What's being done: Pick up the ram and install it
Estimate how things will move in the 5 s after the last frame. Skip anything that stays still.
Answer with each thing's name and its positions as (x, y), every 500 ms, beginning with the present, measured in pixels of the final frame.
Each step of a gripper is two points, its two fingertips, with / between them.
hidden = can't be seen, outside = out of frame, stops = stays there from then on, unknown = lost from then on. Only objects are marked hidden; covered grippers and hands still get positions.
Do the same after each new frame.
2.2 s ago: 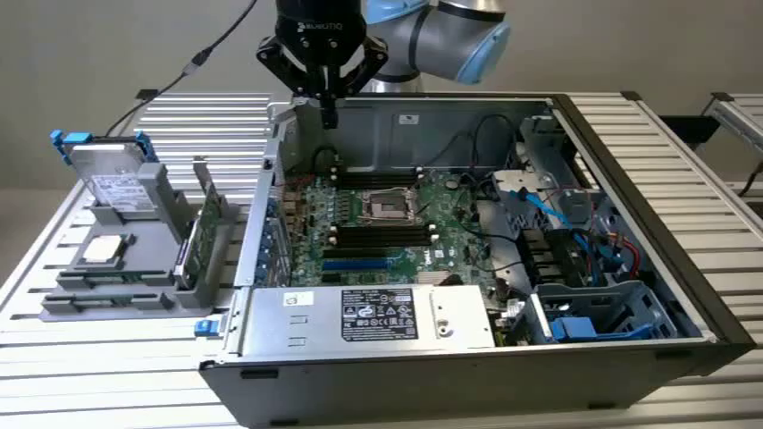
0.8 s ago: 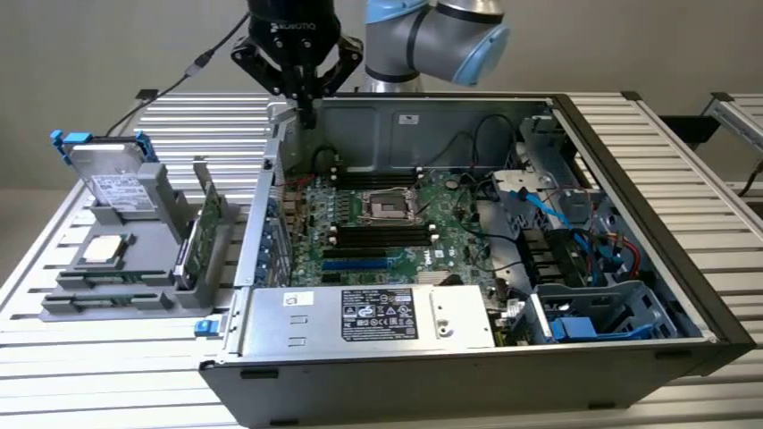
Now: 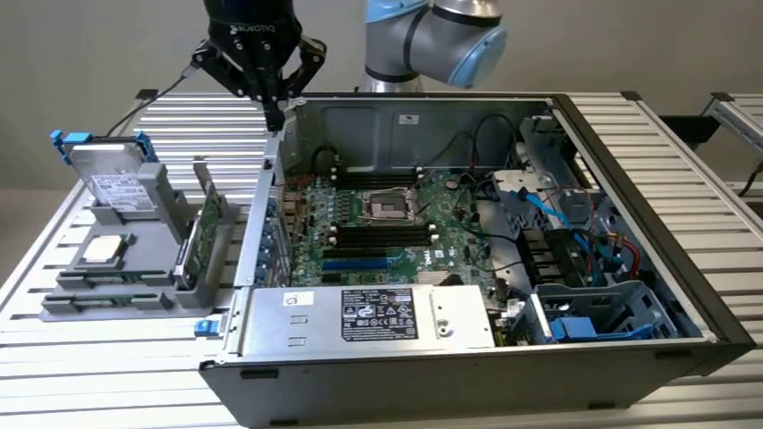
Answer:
gripper: (275, 125)/(275, 125) (255, 126)/(255, 126) (236, 131)/(236, 131) (214, 133)/(214, 133) (194, 135)/(194, 135) (173, 138)/(173, 138) (152, 142)/(152, 142) (130, 148)/(130, 148) (114, 157)/(114, 157) (99, 167)/(99, 167) (85, 178)/(85, 178)

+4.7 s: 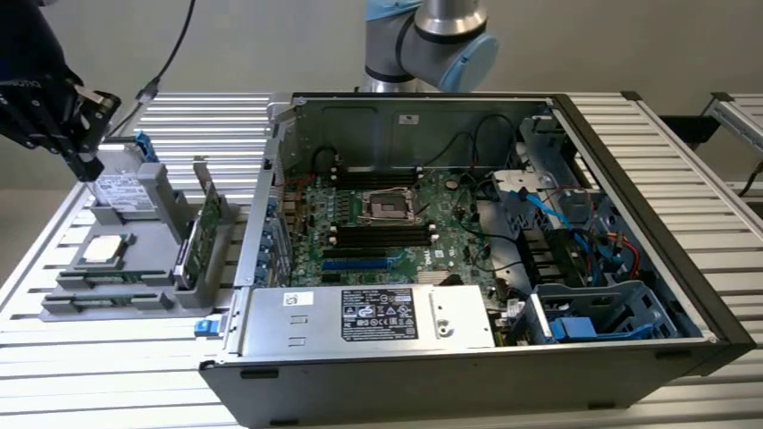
gripper: (94, 171)/(93, 171) (79, 182)/(79, 182) (66, 190)/(66, 190) stops

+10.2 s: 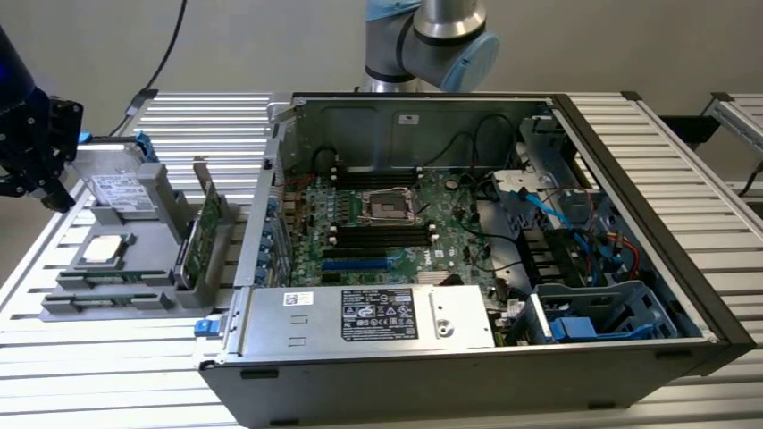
gripper: (61, 203)/(61, 203) (61, 204)/(60, 205) (60, 206)/(60, 206) (60, 207)/(60, 207) (60, 207)/(60, 208) (64, 203)/(56, 213) (69, 206)/(59, 221) (73, 212)/(64, 227) (77, 218)/(69, 233) (80, 224)/(73, 239) (82, 230)/(76, 244)

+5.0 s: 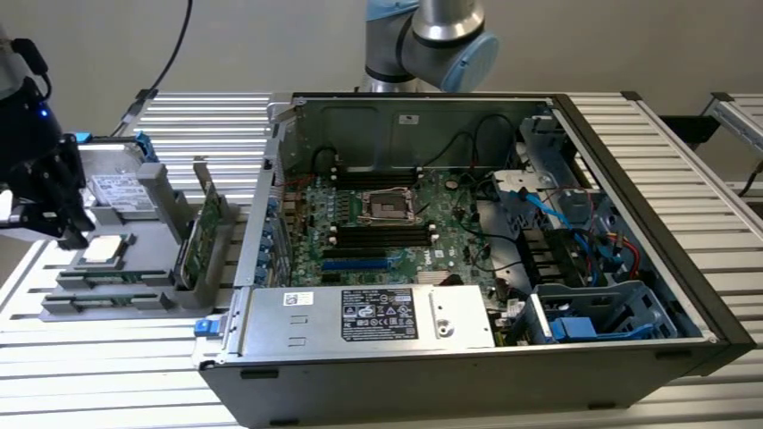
gripper: (82, 230)/(76, 244) (83, 235)/(78, 250) (87, 241)/(82, 255) (90, 246)/(85, 260) (92, 251)/(87, 265) (94, 255)/(90, 269) (96, 260)/(92, 274) (98, 265)/(94, 279) (100, 271)/(97, 285) (103, 277)/(99, 291) (105, 284)/(102, 298)

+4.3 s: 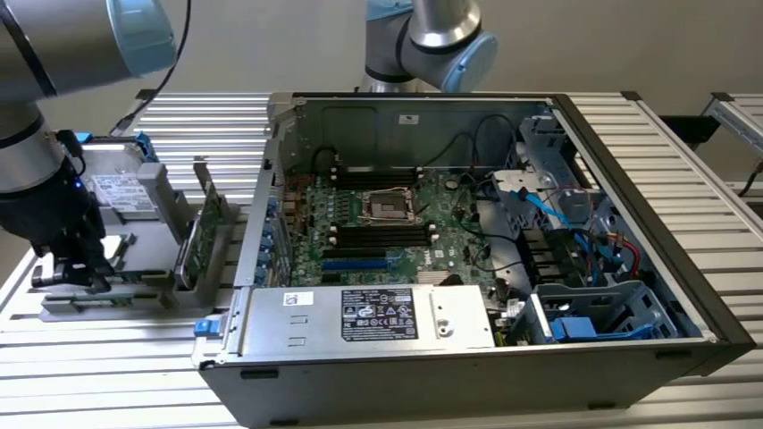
gripper: (102, 275)/(98, 289) (104, 281)/(101, 295) (106, 287)/(103, 301) (109, 291)/(105, 305) (112, 294)/(109, 308) (114, 295)/(110, 310) (115, 296)/(112, 310) stops

